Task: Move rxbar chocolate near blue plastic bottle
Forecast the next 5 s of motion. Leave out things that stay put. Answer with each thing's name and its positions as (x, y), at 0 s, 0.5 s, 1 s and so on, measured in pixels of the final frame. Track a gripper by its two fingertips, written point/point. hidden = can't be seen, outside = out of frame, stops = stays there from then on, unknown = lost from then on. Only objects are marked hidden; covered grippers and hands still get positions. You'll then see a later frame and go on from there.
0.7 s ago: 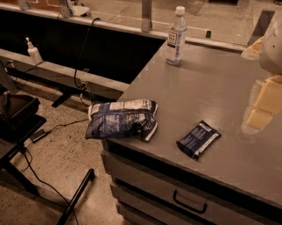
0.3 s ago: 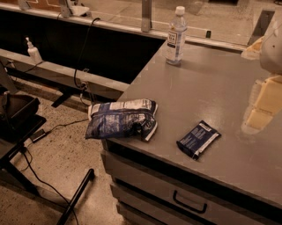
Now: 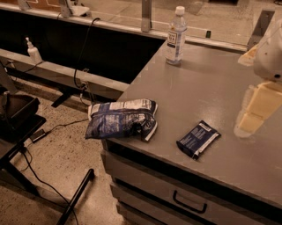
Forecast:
dark RXBAR chocolate bar: (199, 140) (199, 140) (199, 140) (199, 140) (197, 140) (195, 141) (192, 140) (192, 135) (192, 131) (197, 105) (197, 78)
robot gripper with yellow fingers: (240, 134)/(239, 61) (219, 146)/(228, 83) (206, 155)/(219, 98) (197, 162)/(211, 108) (191, 161)/(202, 120) (186, 156)/(194, 130) (184, 152)/(189, 138) (184, 147)/(189, 133) (185, 142)/(189, 128) (190, 116)/(194, 103) (190, 90)/(194, 77)

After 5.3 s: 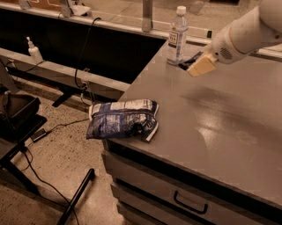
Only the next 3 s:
dark RXBAR chocolate bar: (196, 62) (191, 60) (188, 61) (185, 65) (182, 68) (182, 71) (183, 73)
robot gripper with yellow fingers: (189, 73)/(193, 61) (185, 70)/(189, 59) (182, 70)/(186, 60) (179, 73)/(183, 63) (175, 76)/(180, 65) (176, 77)/(183, 62) (177, 78)/(186, 59)

